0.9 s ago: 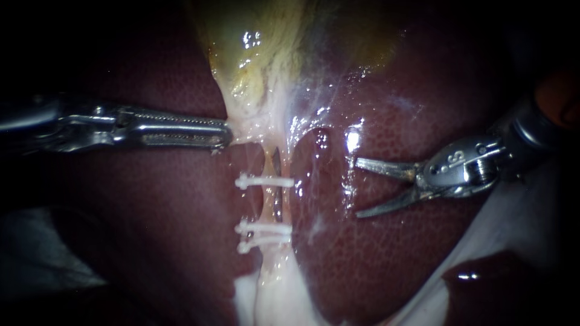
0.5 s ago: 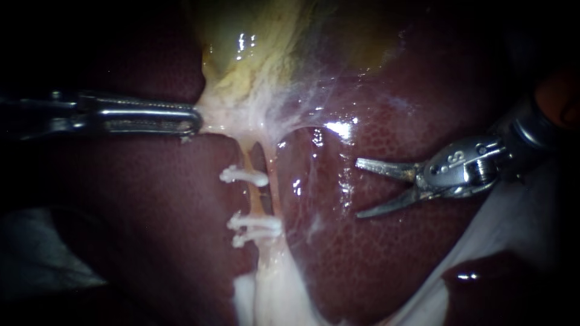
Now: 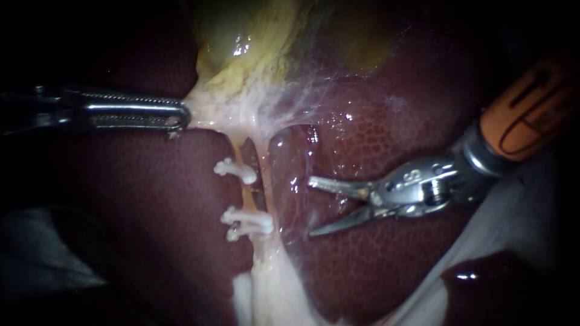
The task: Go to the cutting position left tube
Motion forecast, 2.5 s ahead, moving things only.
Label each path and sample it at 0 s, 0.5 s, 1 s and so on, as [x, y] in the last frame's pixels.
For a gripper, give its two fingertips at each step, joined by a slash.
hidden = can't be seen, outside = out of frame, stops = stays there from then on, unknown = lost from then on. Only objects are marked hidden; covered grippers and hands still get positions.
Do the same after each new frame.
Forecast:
duct with white clips: [248, 194] [249, 195] [249, 195] [248, 195] [241, 197] [236, 199]
right gripper: [309, 181]/[309, 235] [257, 192]/[264, 241] [253, 181]/[254, 225] [229, 188]/[232, 233] [196, 186]/[199, 228] [182, 188]/[182, 228]

